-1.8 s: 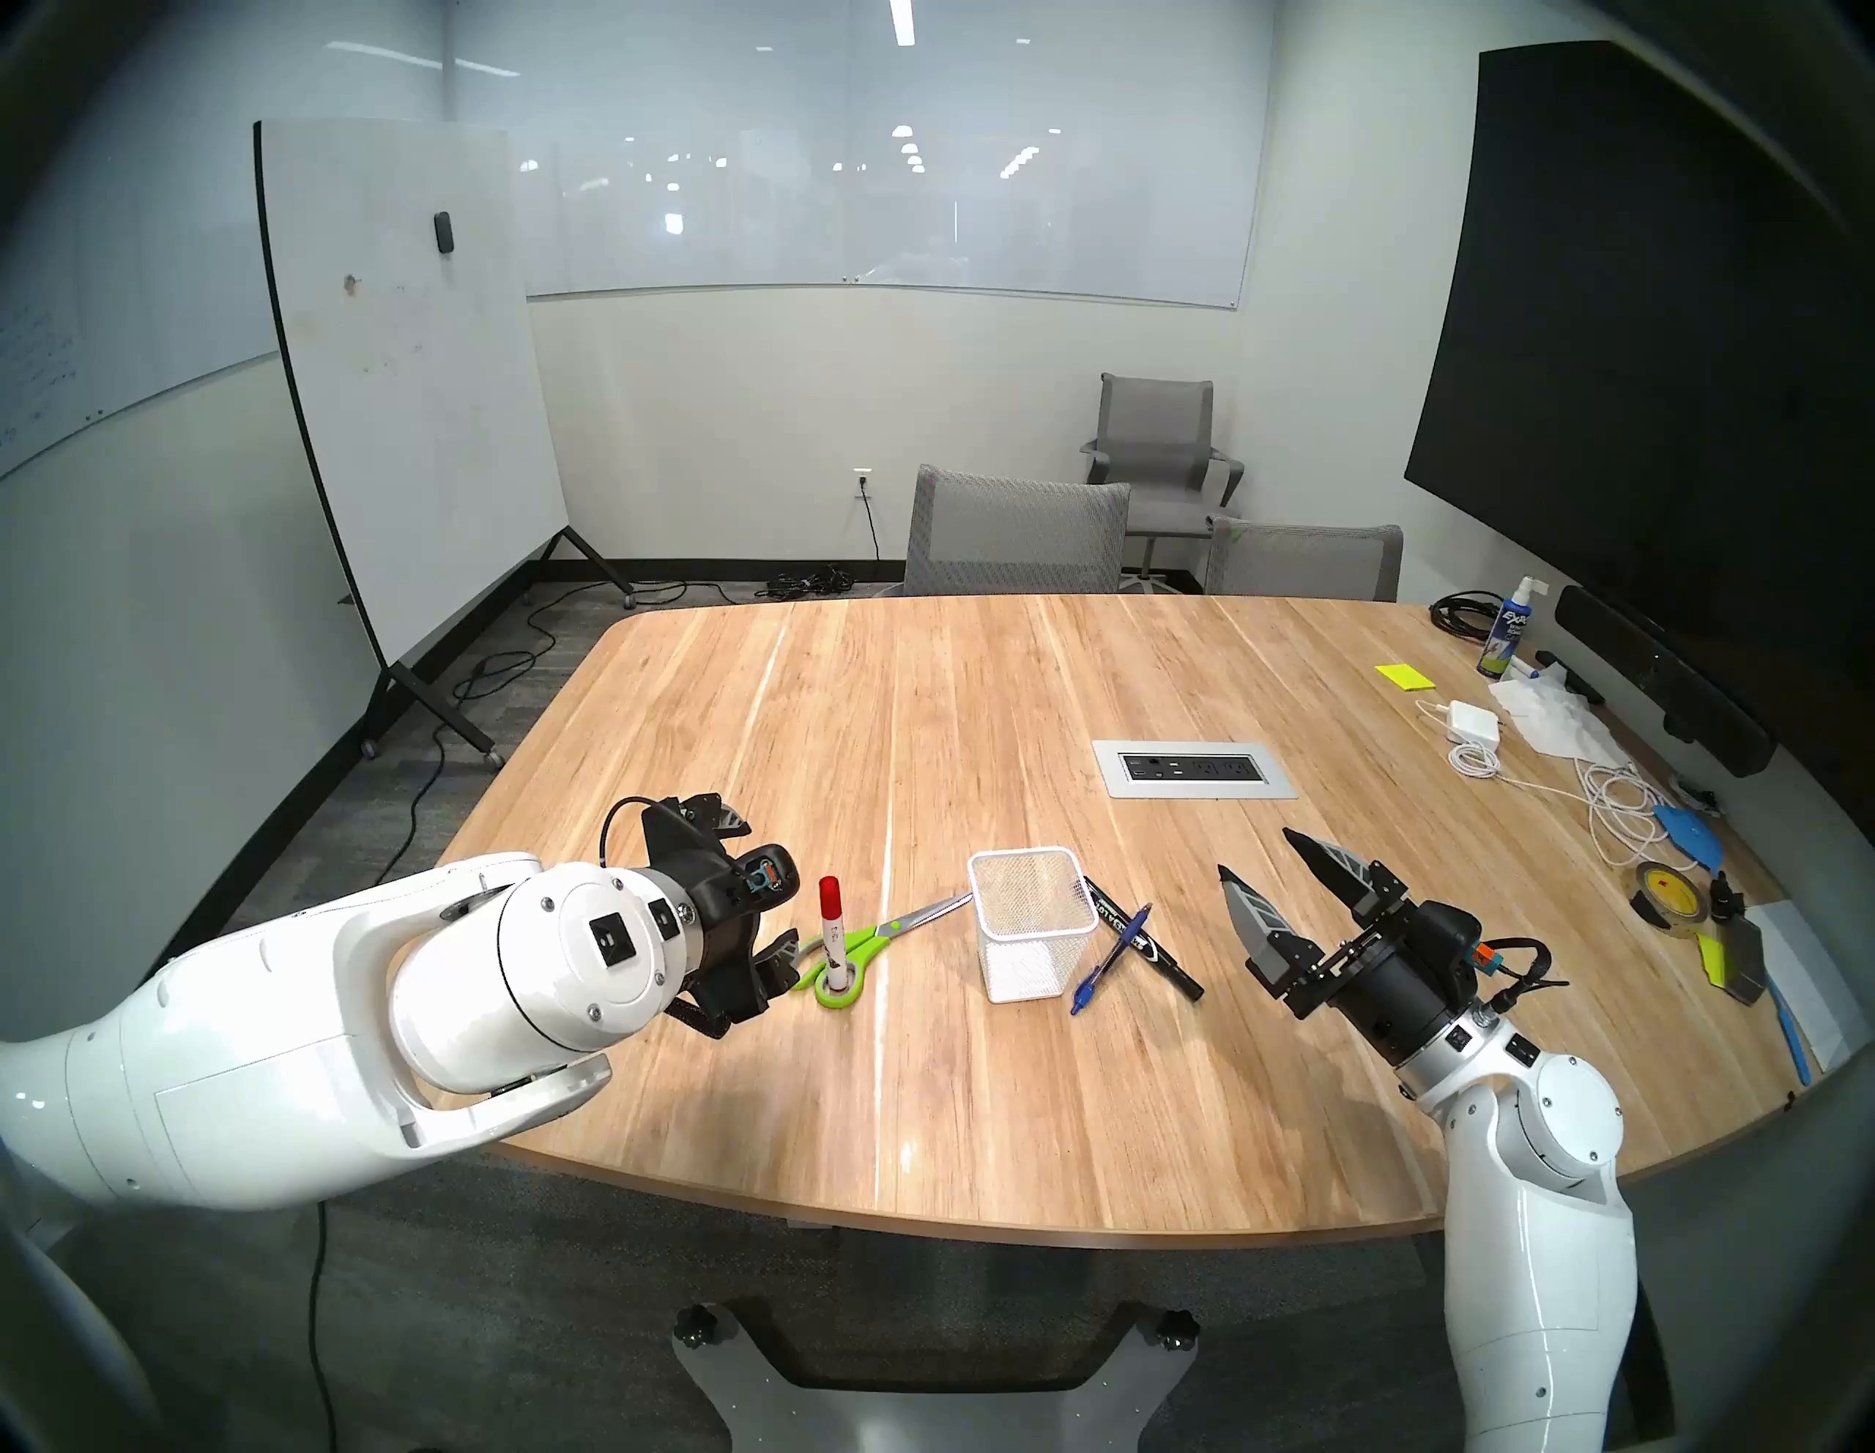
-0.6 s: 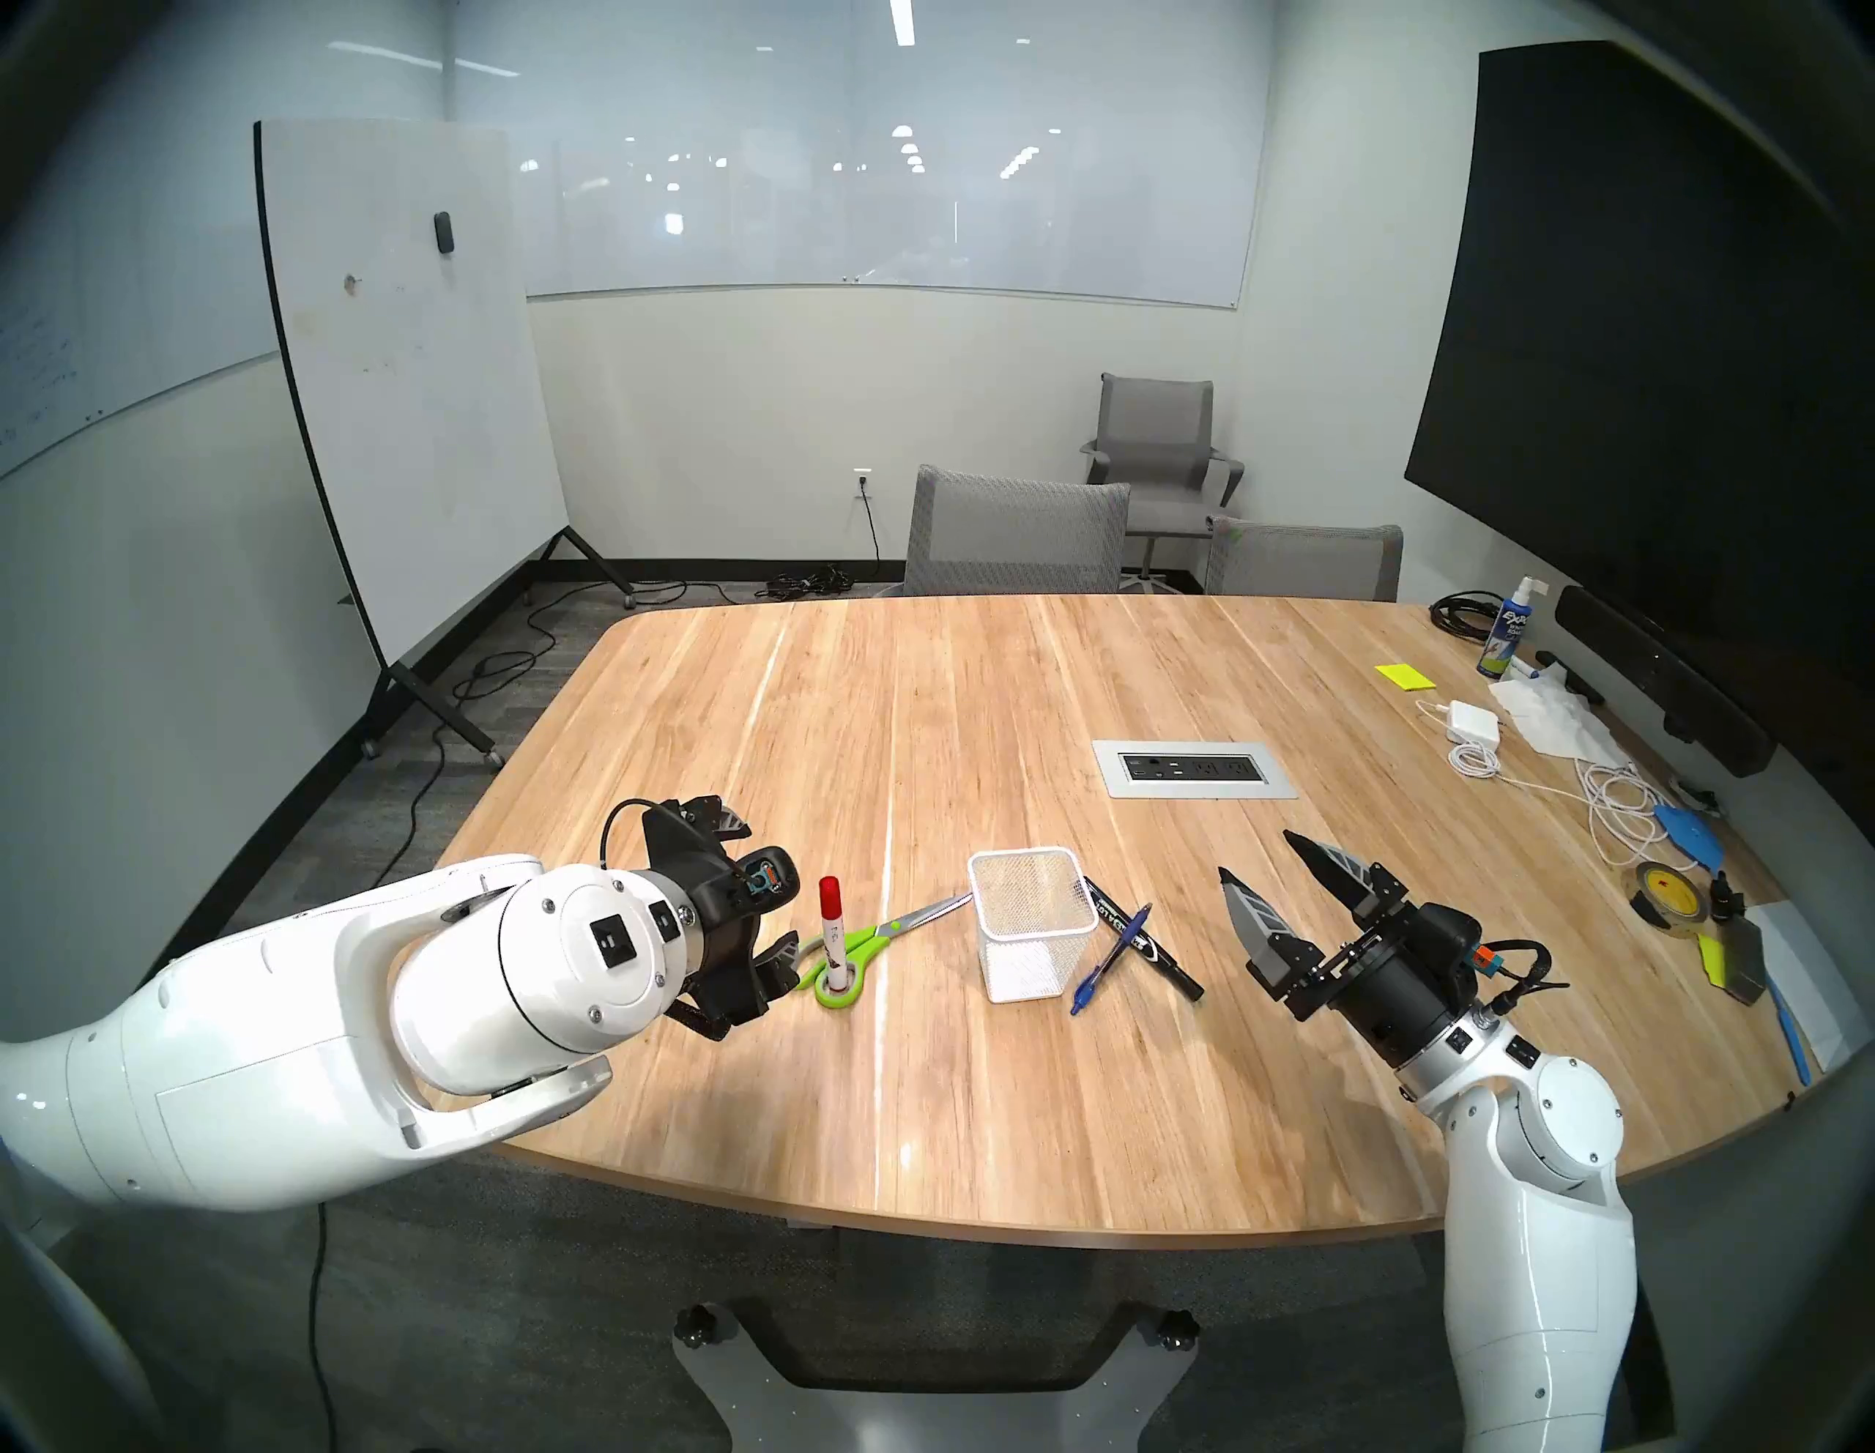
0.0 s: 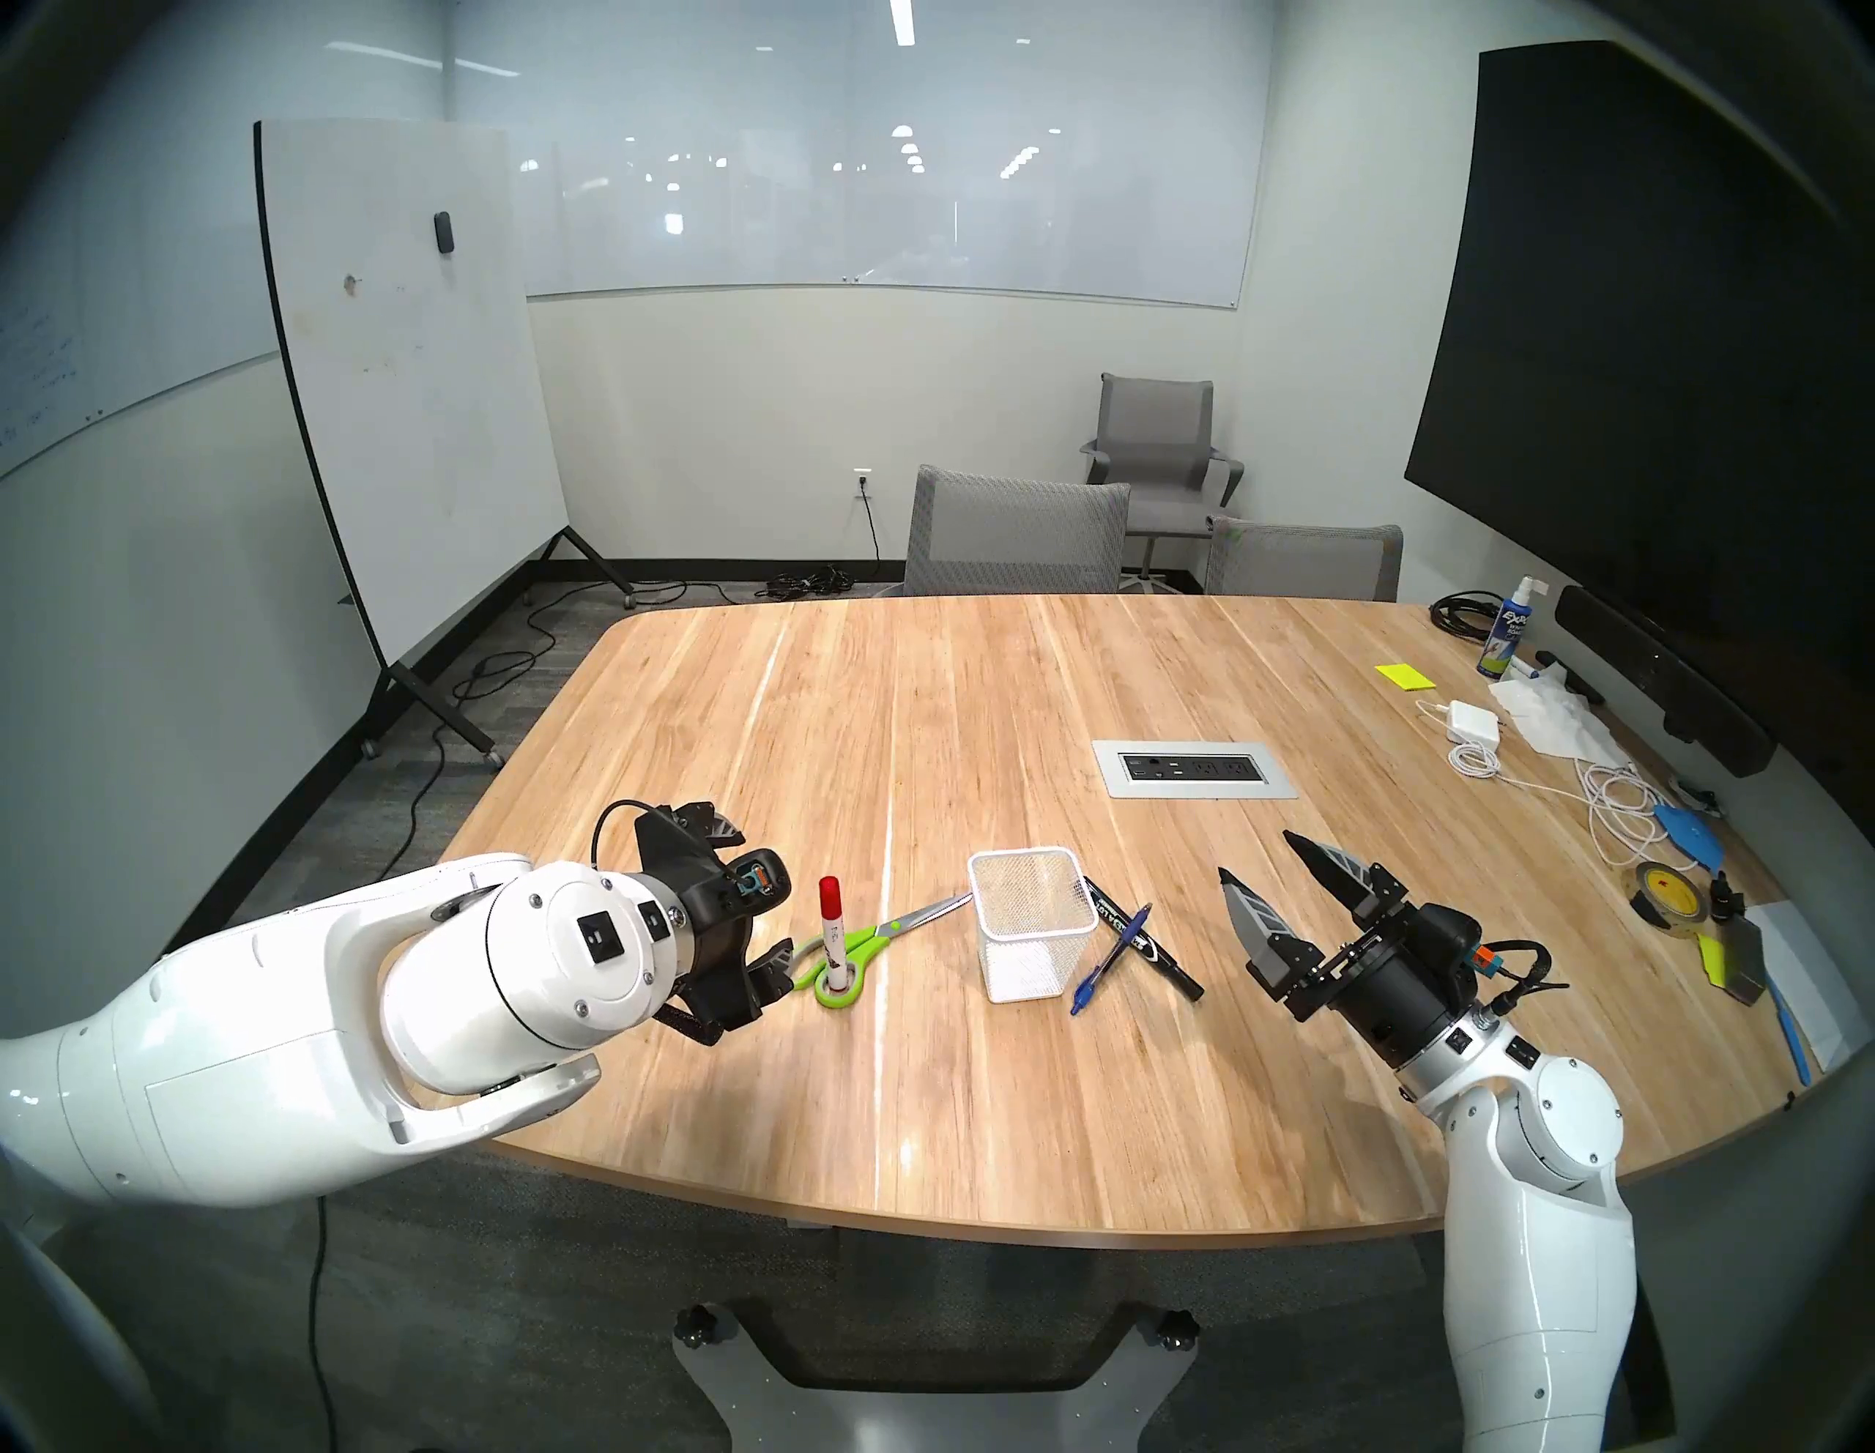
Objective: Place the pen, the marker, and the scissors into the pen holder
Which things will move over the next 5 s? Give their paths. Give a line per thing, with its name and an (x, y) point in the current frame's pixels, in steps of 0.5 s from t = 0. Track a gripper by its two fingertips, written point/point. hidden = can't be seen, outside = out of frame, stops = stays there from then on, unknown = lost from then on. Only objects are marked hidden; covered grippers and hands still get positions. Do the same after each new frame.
robot's left gripper: (745, 843)/(788, 935) (722, 855)/(766, 945) (715, 854)/(759, 945) (713, 852)/(757, 943) (711, 864)/(759, 952) (676, 861)/(739, 938) (633, 831)/(709, 900) (580, 758)/(670, 813) (600, 753)/(691, 803) (629, 741)/(711, 801) (639, 742)/(713, 813)

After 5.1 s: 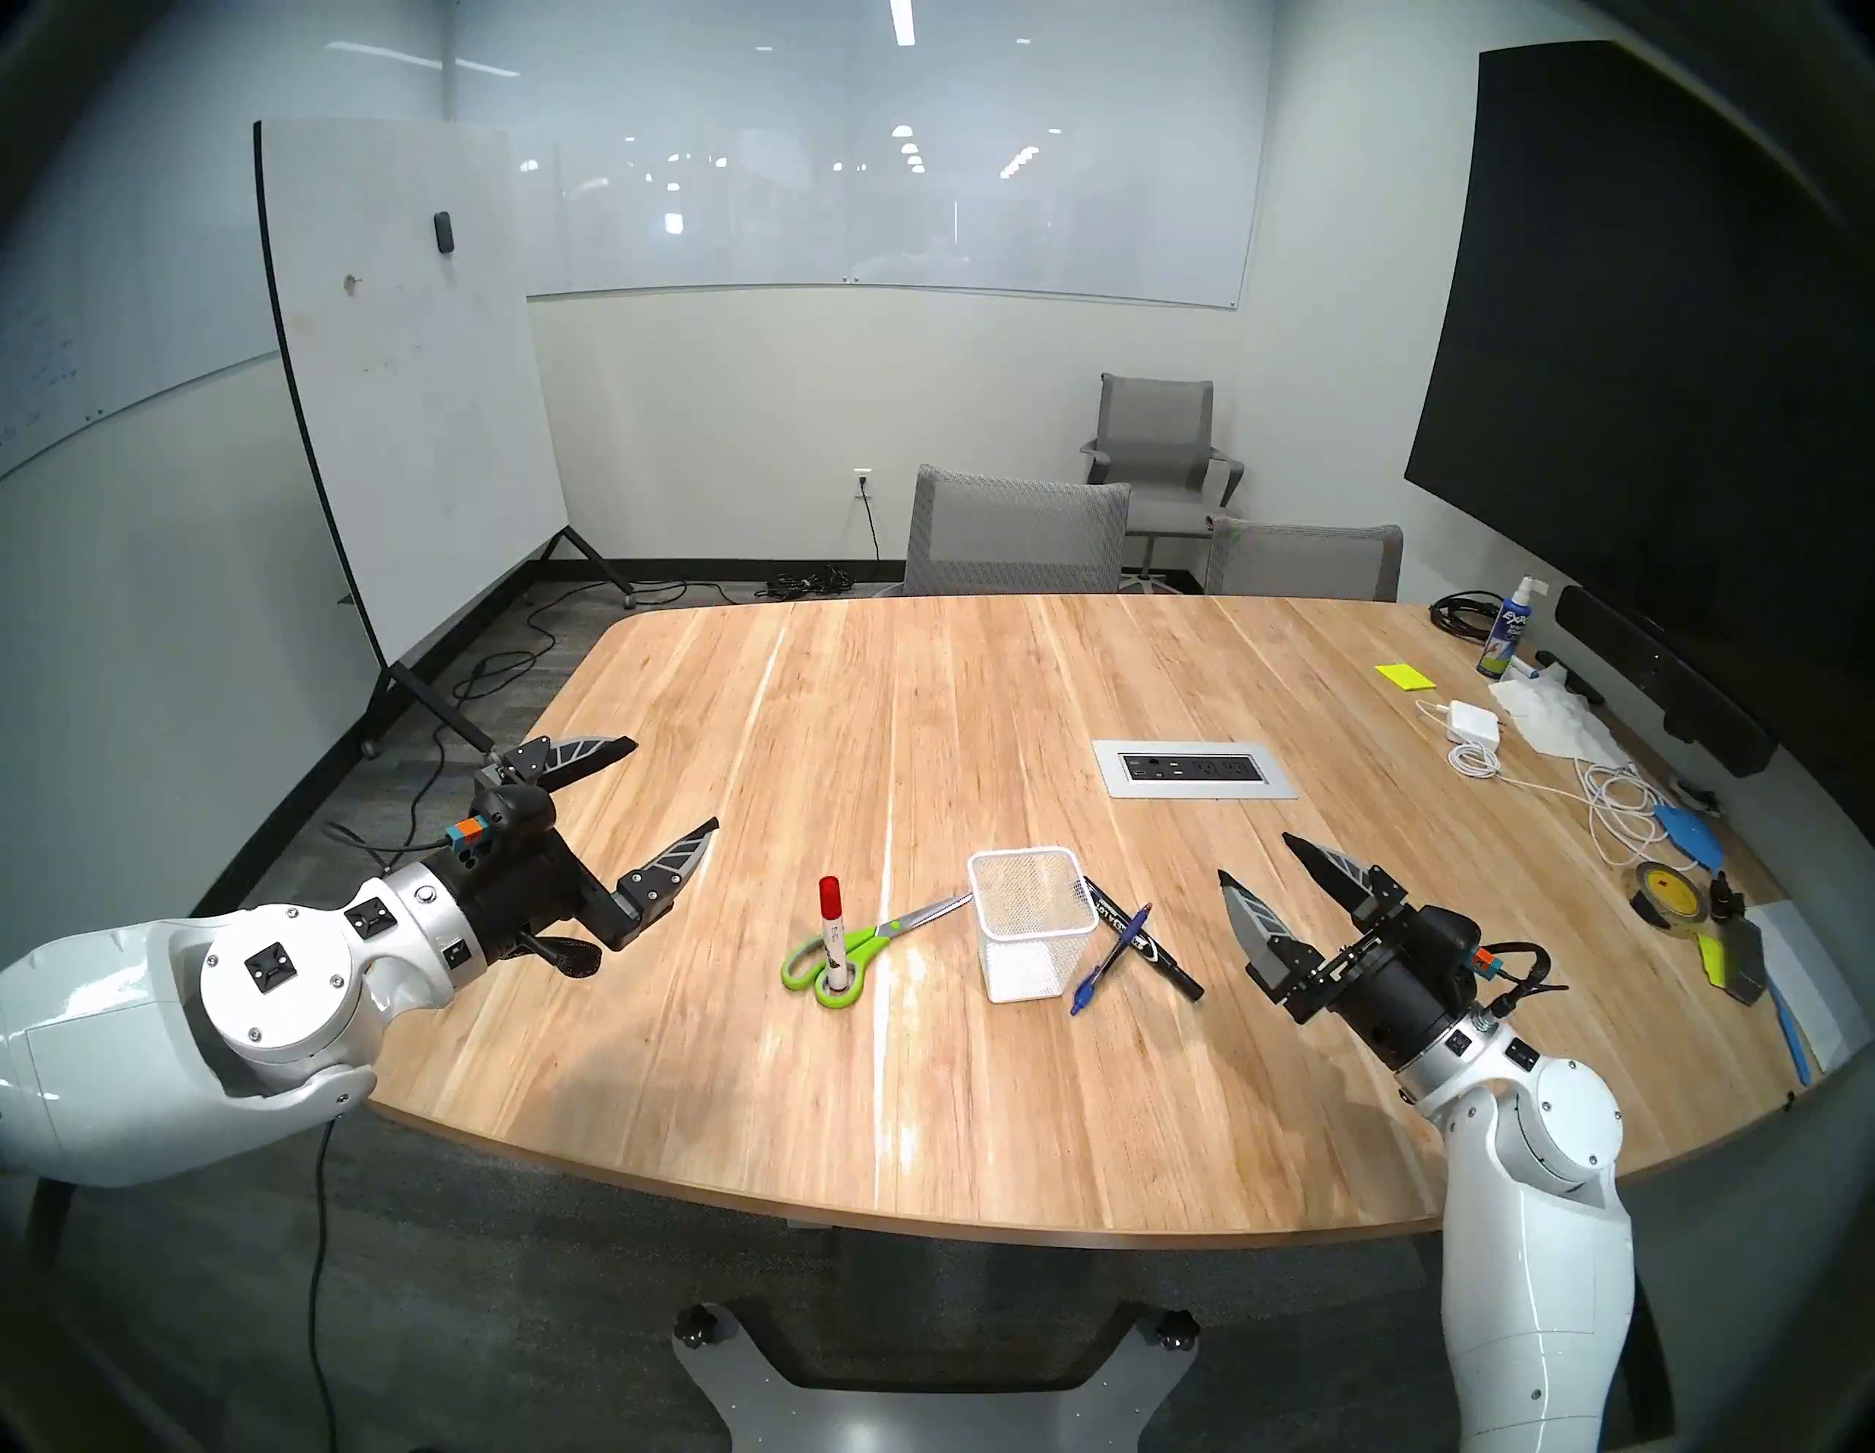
robot's left gripper: (640, 744)/(713, 815) (677, 789)/(742, 872) (684, 796)/(746, 883) (684, 792)/(747, 879) (698, 827)/(752, 918) (724, 879)/(769, 974) (739, 899)/(788, 986) (758, 894)/(808, 974) (768, 899)/(822, 972) (784, 896)/(839, 965) (796, 884)/(853, 950)

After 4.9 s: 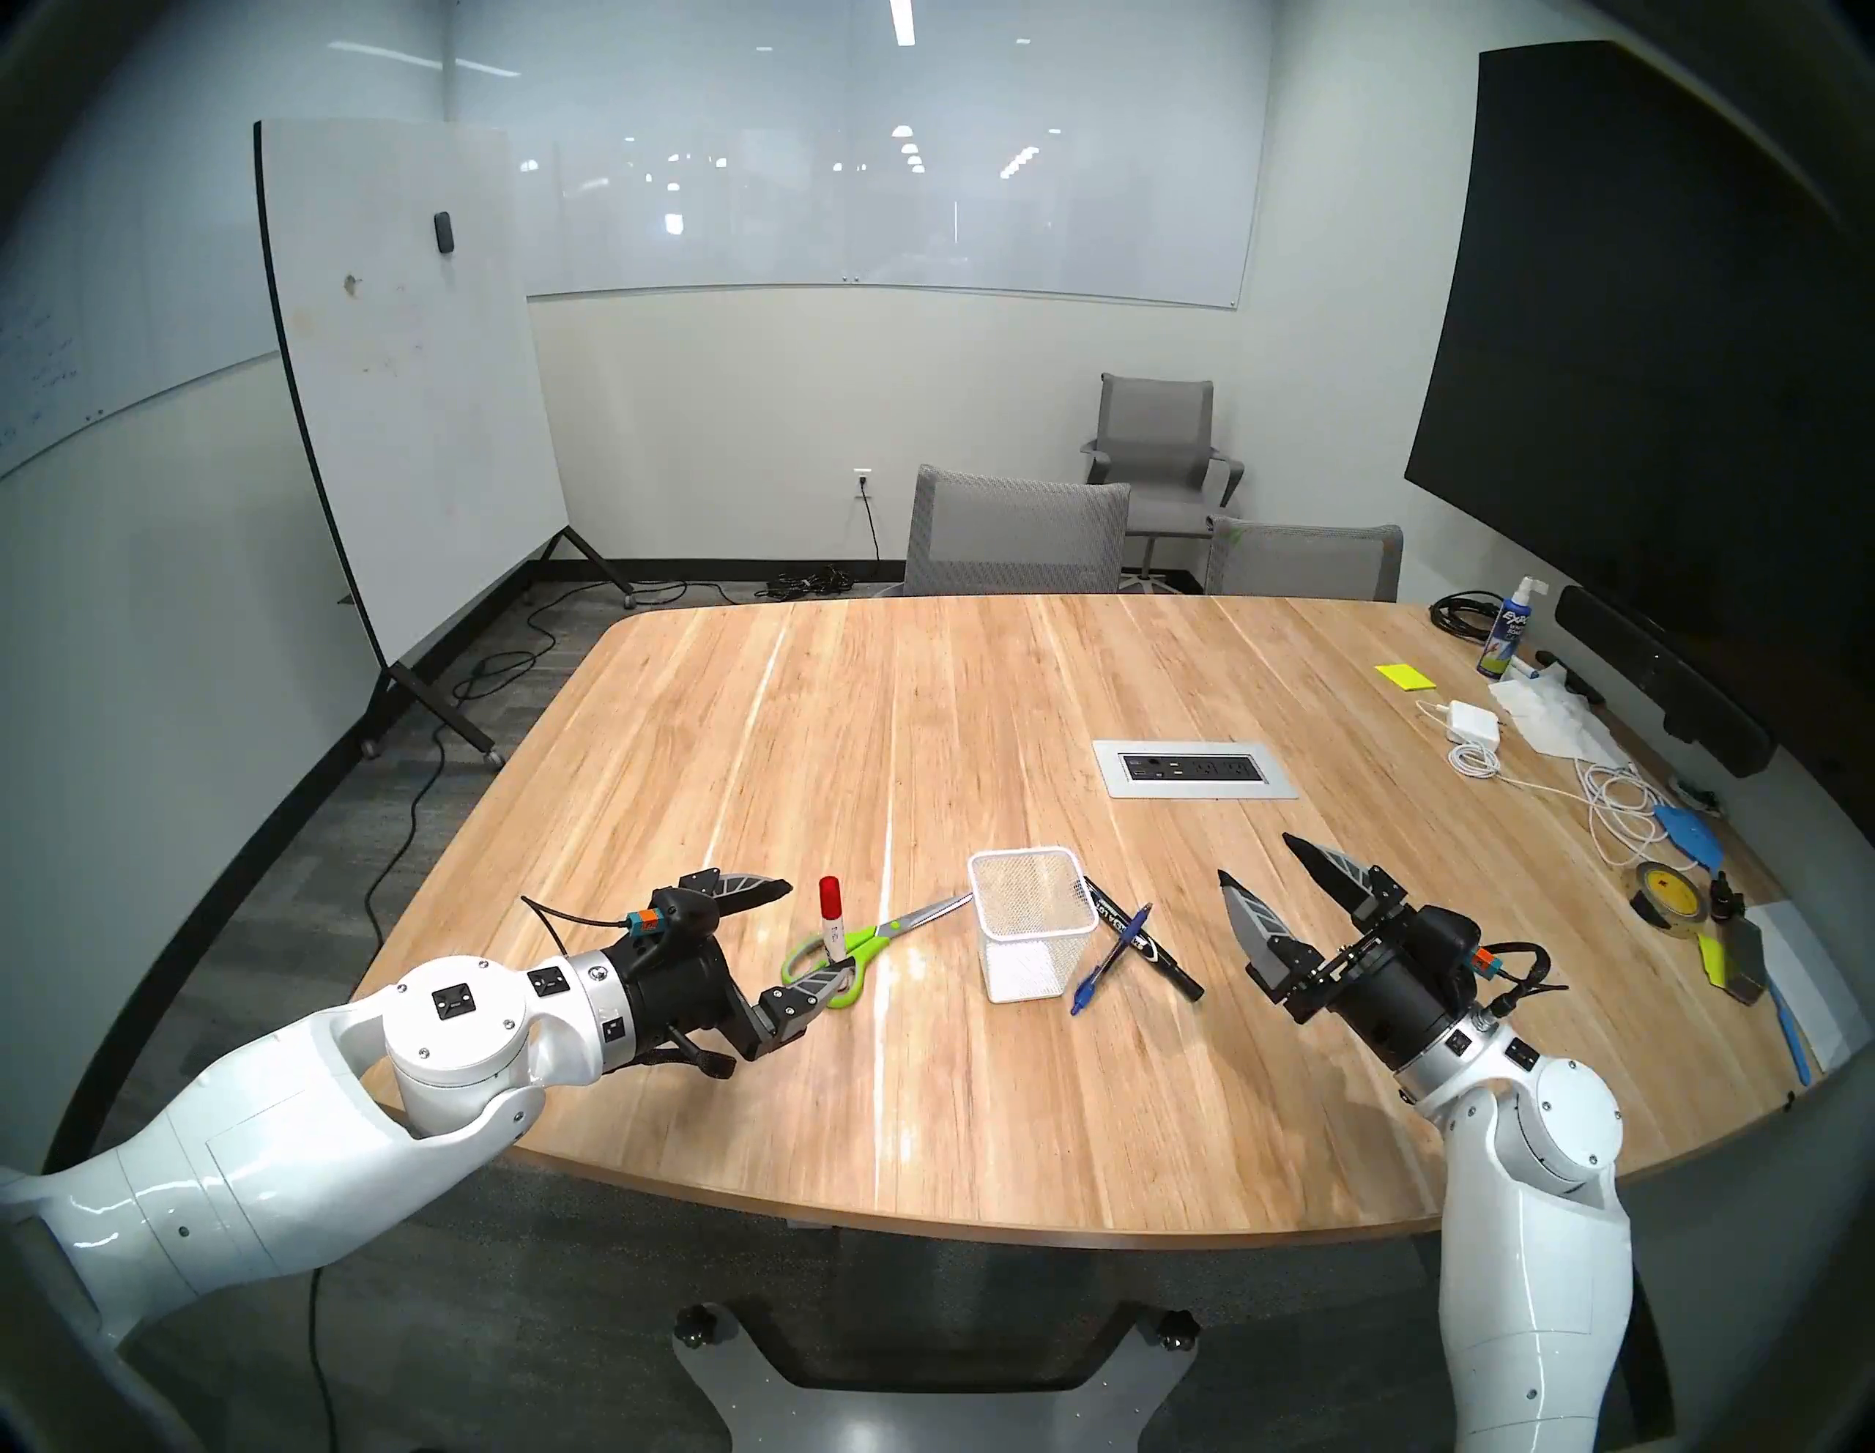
red-capped marker: (835, 932) (835, 932) (835, 932) (834, 931) (831, 929) (828, 927) (824, 916) (834, 883) (847, 862) (861, 845) (874, 829)
robot's left gripper: (795, 887)/(851, 953) (801, 875)/(859, 938) (809, 871)/(867, 933) (810, 869)/(868, 930) (825, 888)/(845, 909) (828, 894)/(839, 905) (819, 880)/(830, 890) (829, 844)/(841, 854) (844, 823)/(856, 833) (858, 806)/(871, 817) (870, 785)/(882, 795)

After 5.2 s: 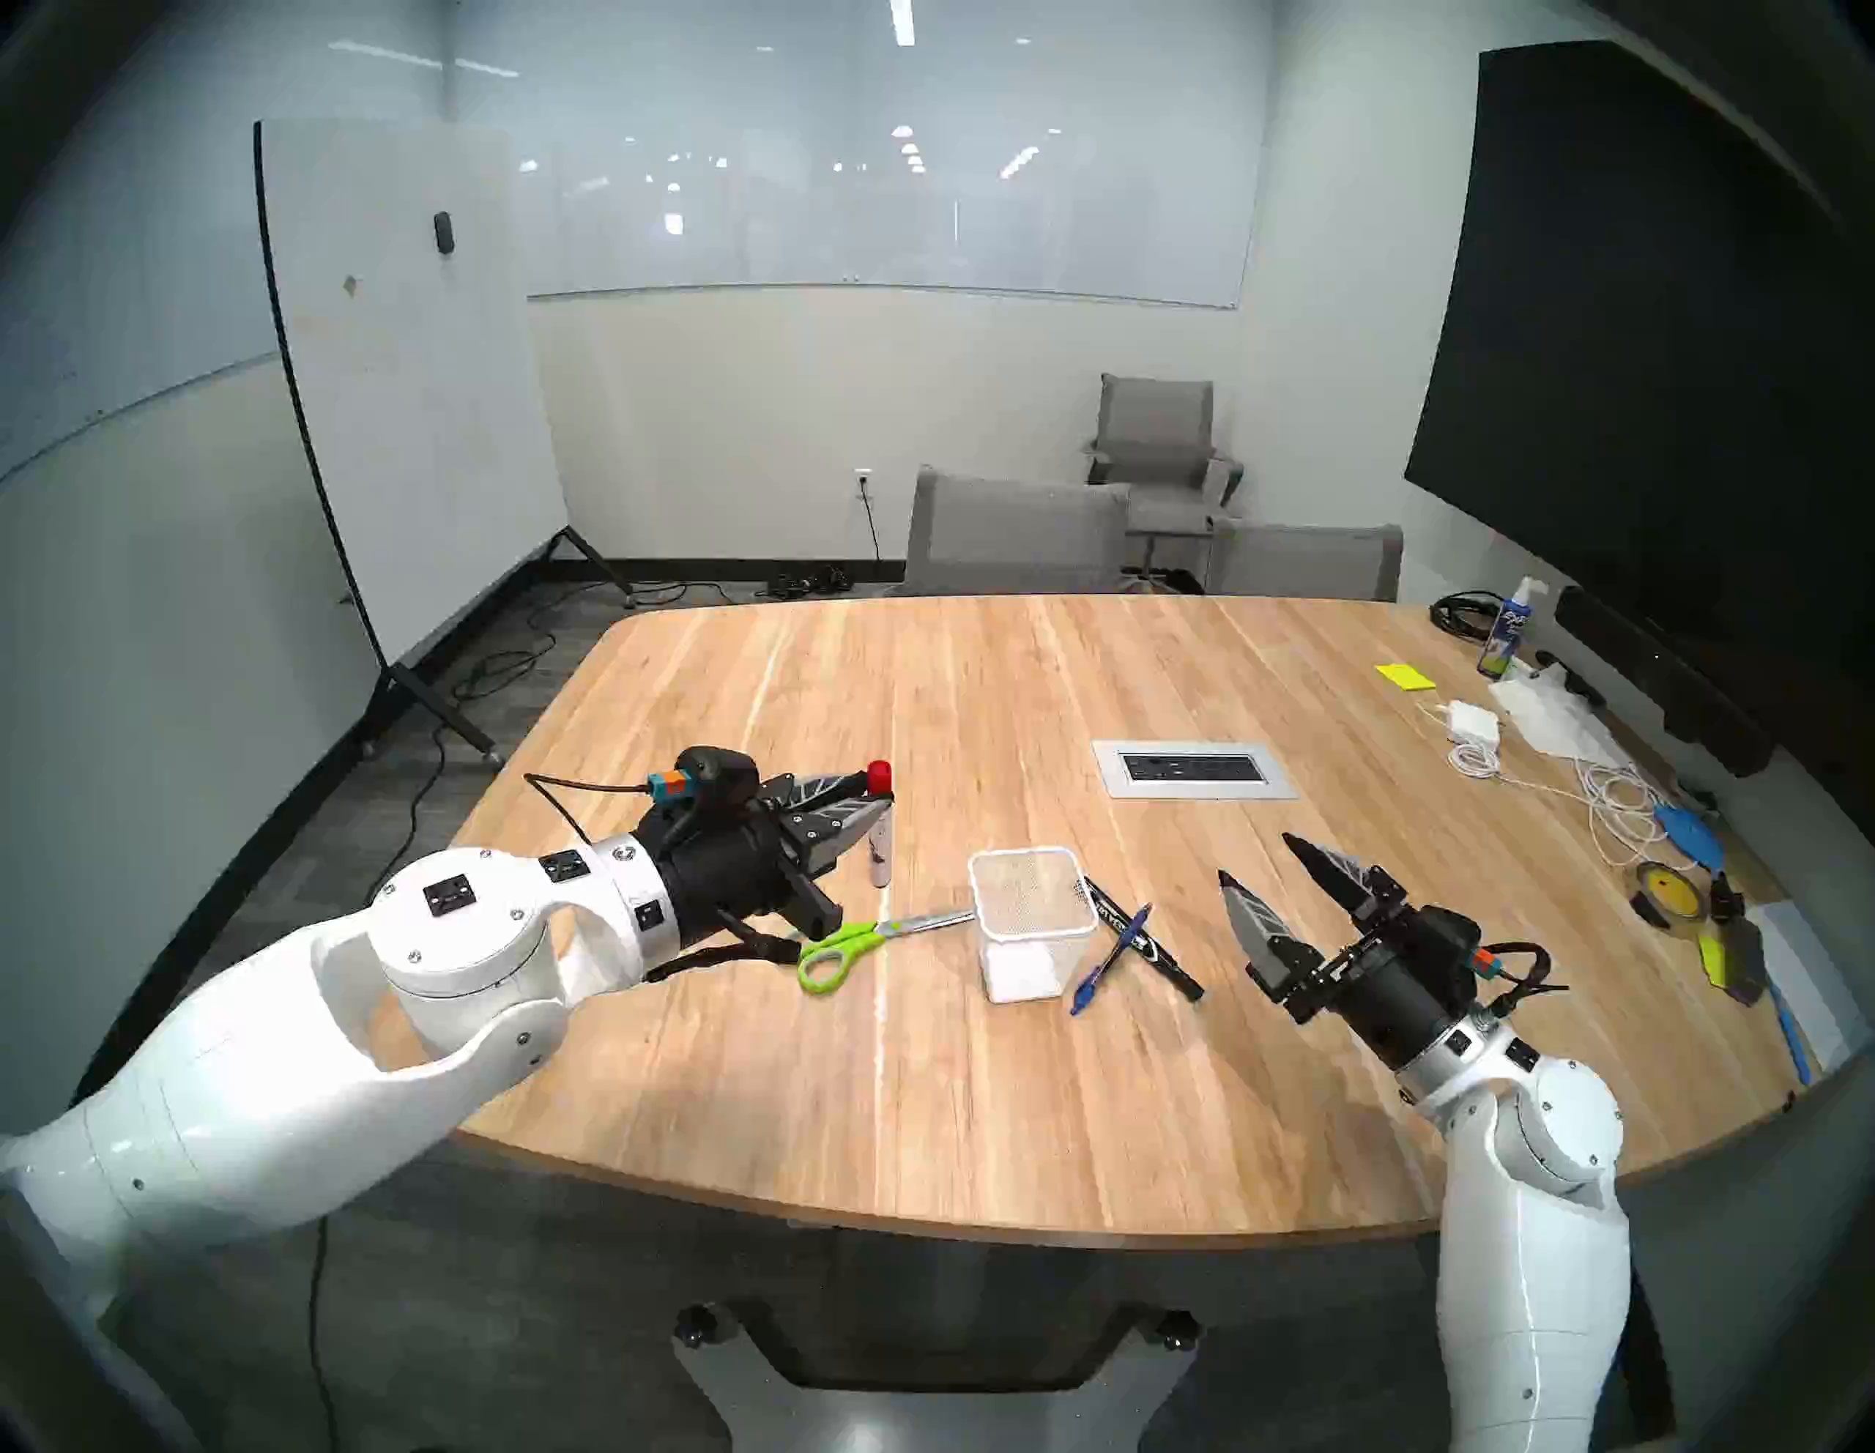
red-capped marker: (879, 823) (920, 814) (969, 814) (1000, 820) (1015, 835) (1018, 851) (1022, 867) (1021, 884) (1020, 901) (1015, 921) (1009, 933)
robot's left gripper: (877, 780)/(889, 790) (923, 774)/(936, 784) (978, 775)/(991, 786) (1008, 777)/(1020, 788) (1022, 797)/(1035, 809) (1024, 818)/(1036, 828) (1022, 838)/(1035, 848) (1025, 852)/(1037, 862) (1025, 871)/(1037, 881) (1019, 892)/(1030, 902) (1009, 908)/(1020, 918)

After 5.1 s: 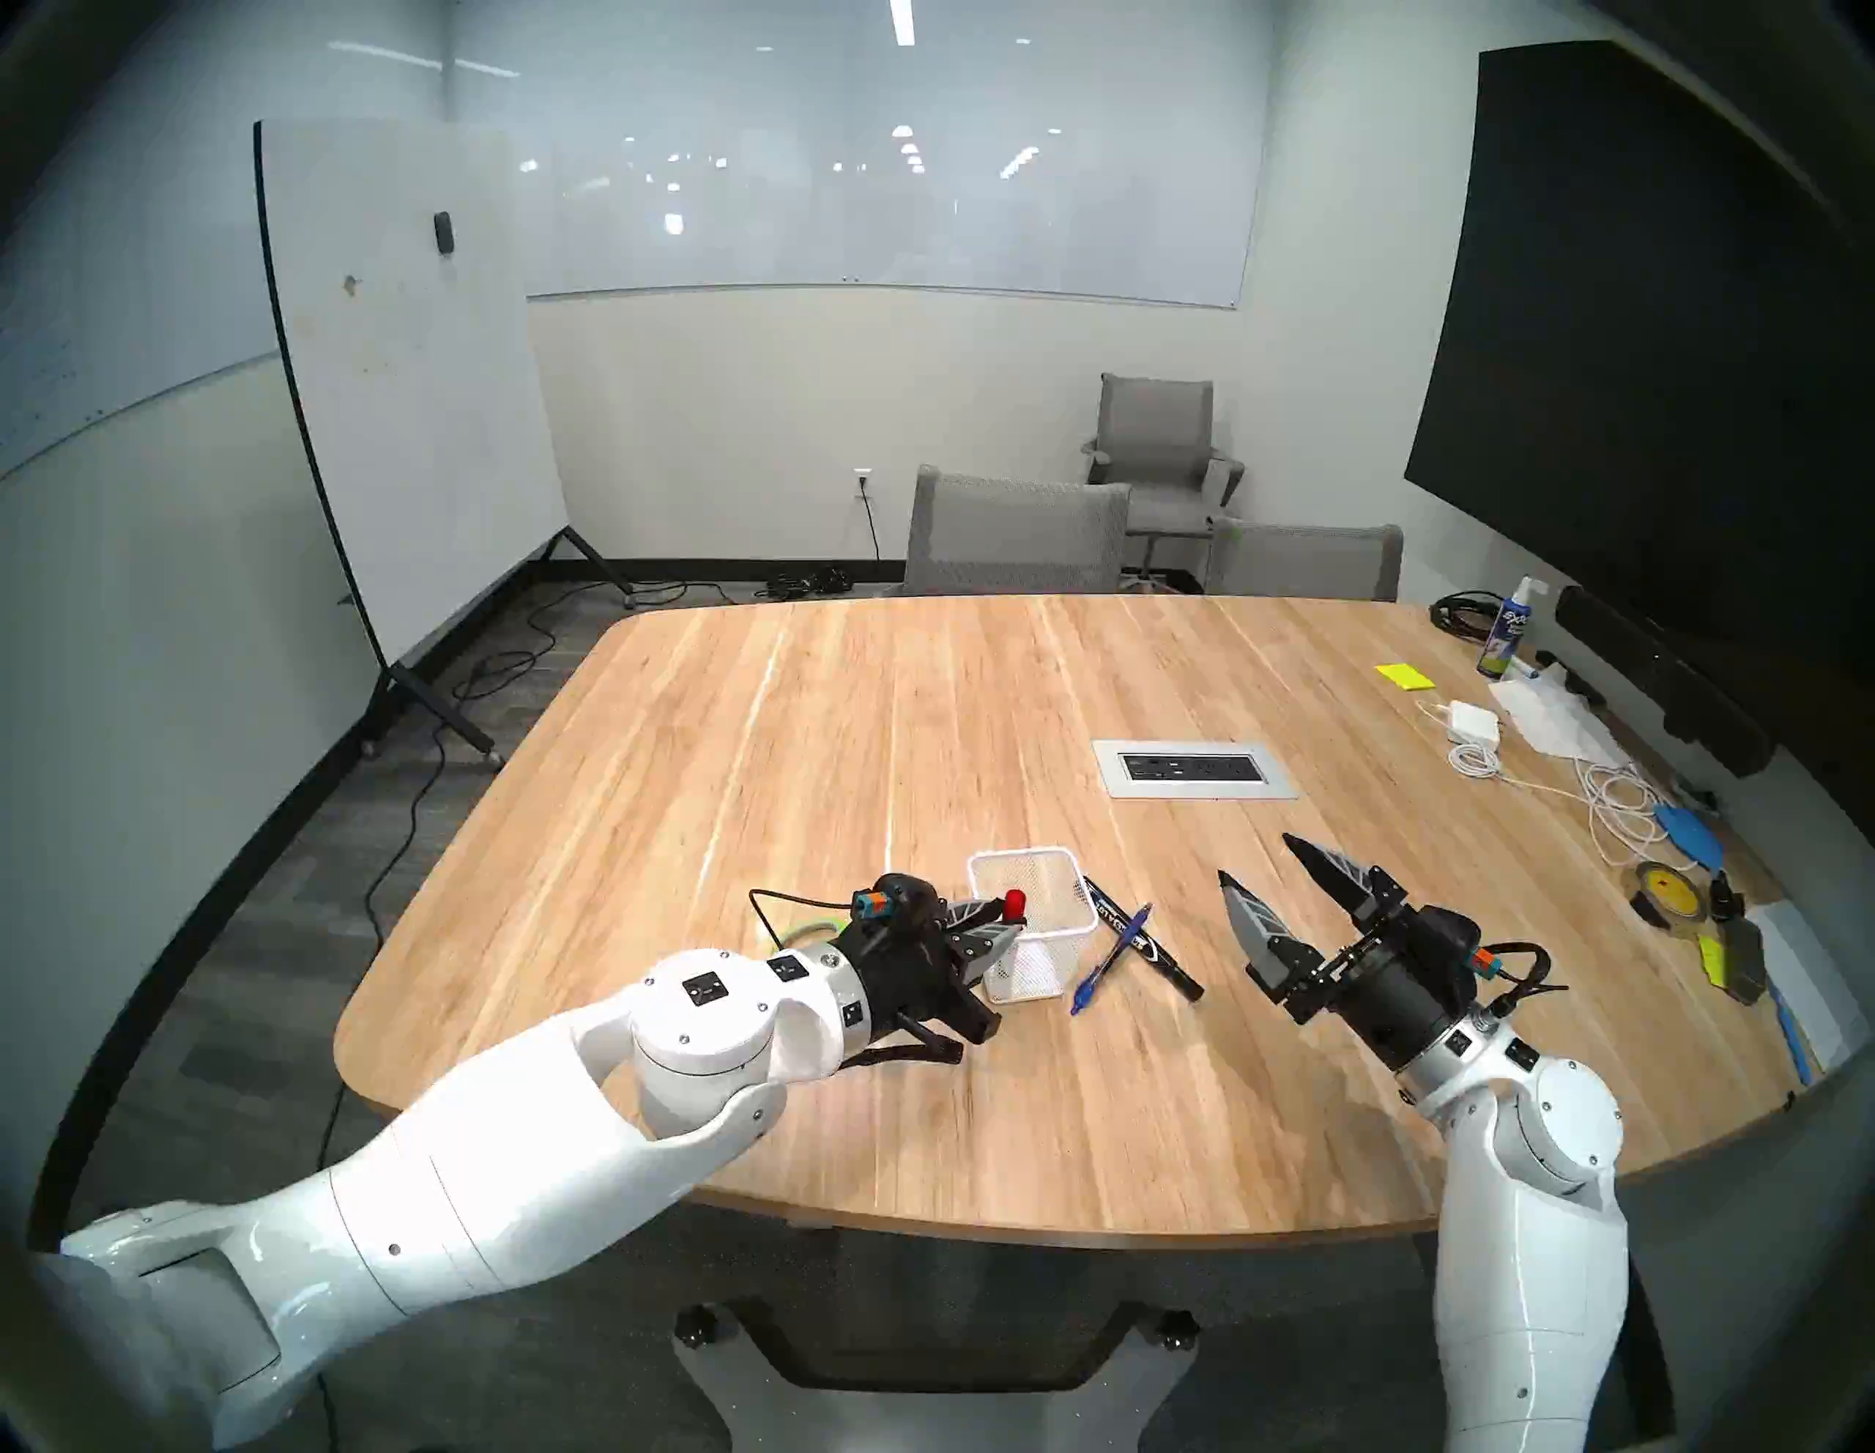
robot's left gripper: (1010, 908)/(1021, 917) (986, 886)/(1055, 943) (956, 842)/(1026, 896) (922, 827)/(996, 882) (865, 814)/(940, 869) (806, 834)/(877, 890) (786, 866)/(851, 932) (777, 914)/(836, 980) (775, 938)/(830, 1002) (783, 968)/(829, 1042) (771, 963)/(813, 1034)

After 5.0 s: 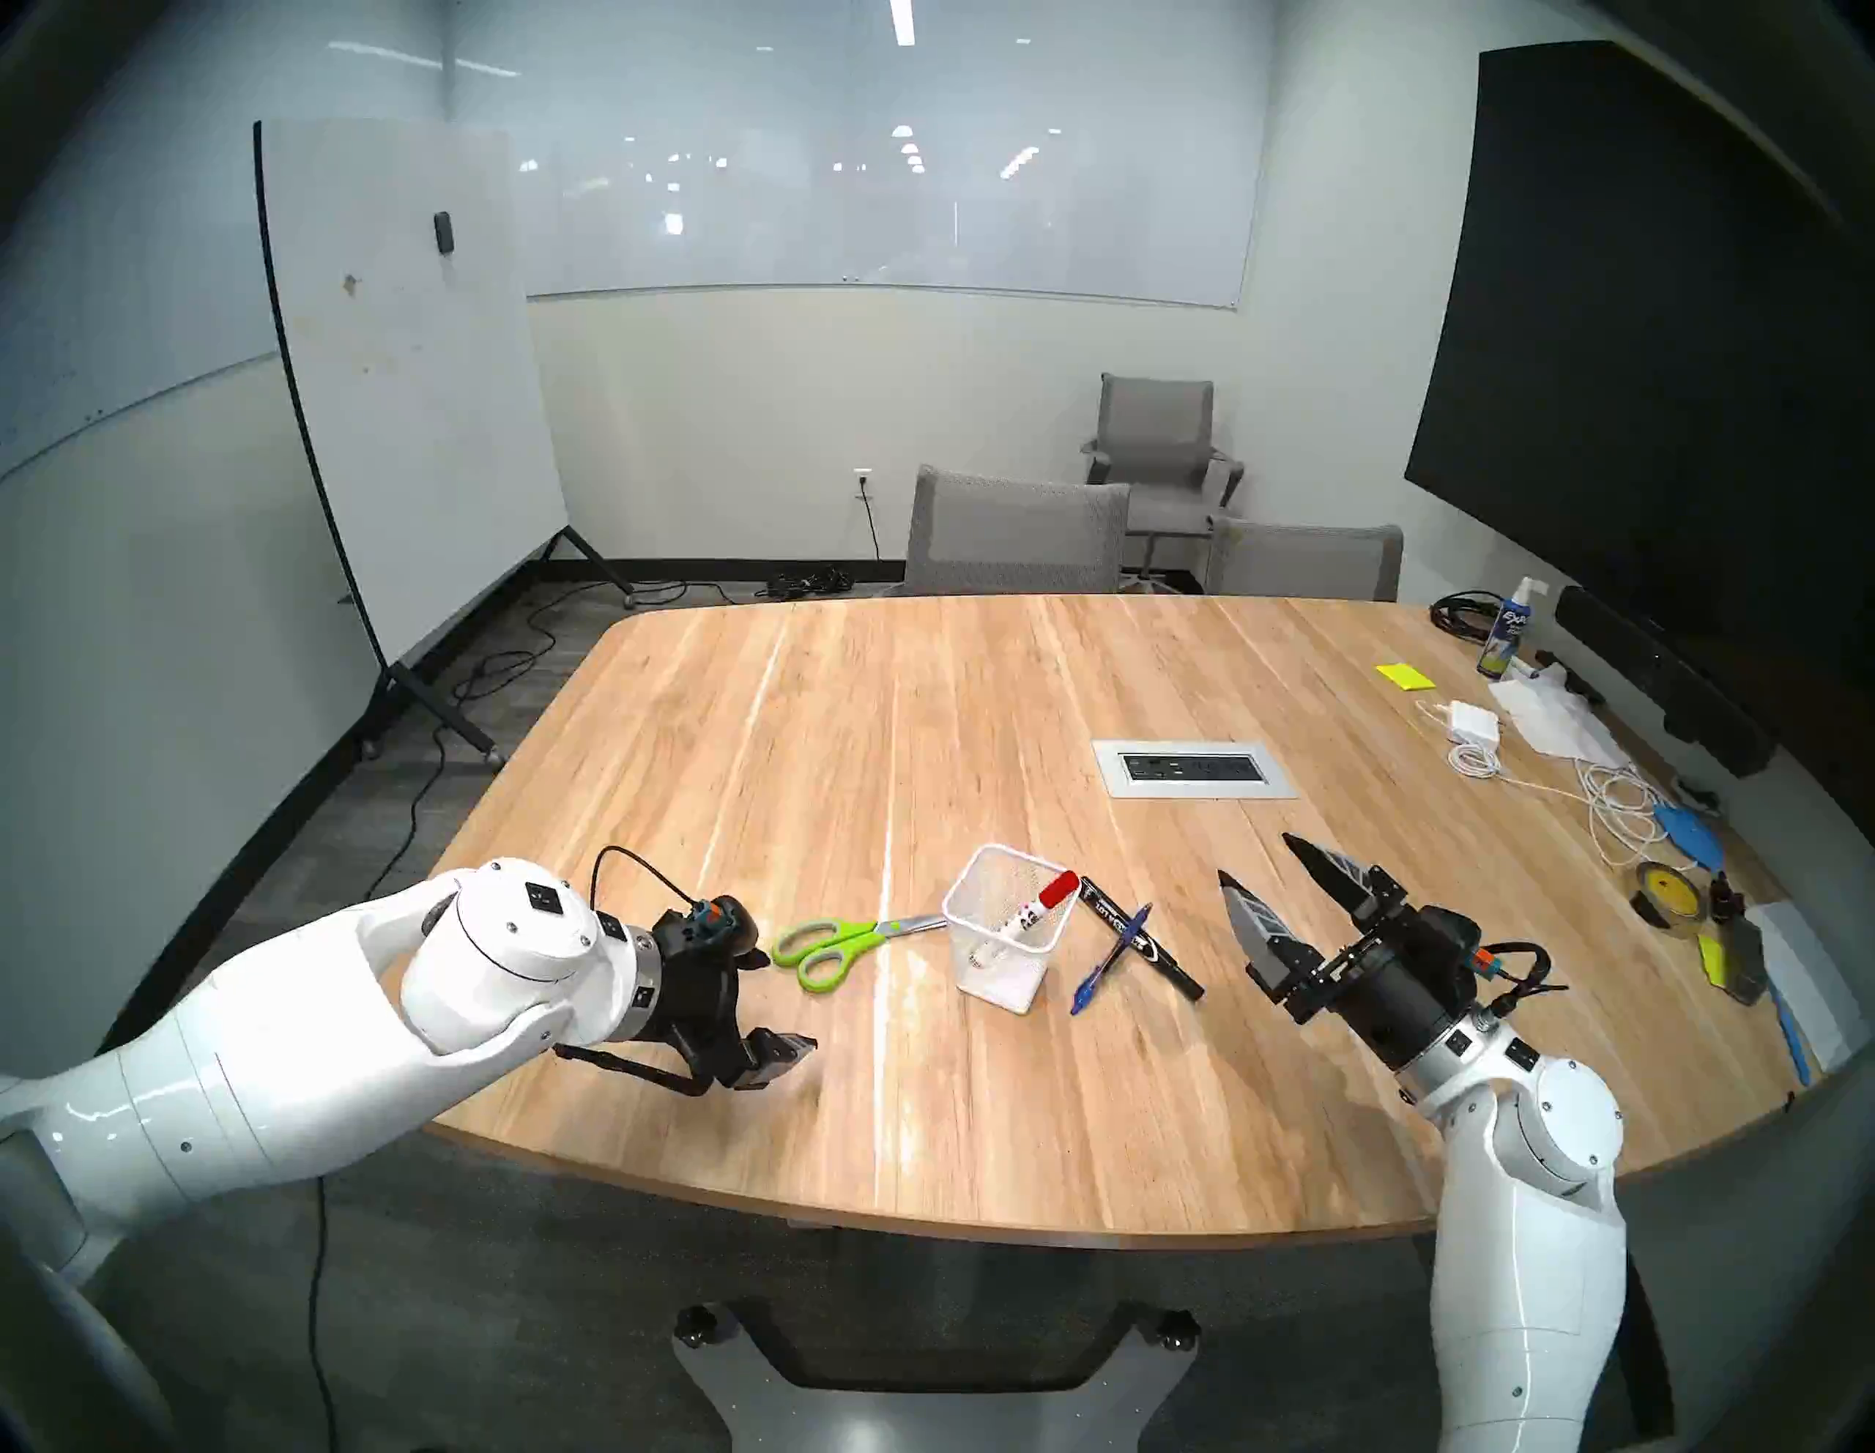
robot's left gripper: (771, 963)/(813, 1034) (777, 964)/(817, 1033) (778, 984)/(814, 1056) (798, 962)/(834, 1032) (825, 964)/(860, 1035) (836, 977)/(870, 1049) (862, 1011)/(863, 1013) (852, 1015)/(853, 1018) (823, 973)/(842, 1019) (815, 948)/(848, 1019) (837, 959)/(870, 1028)

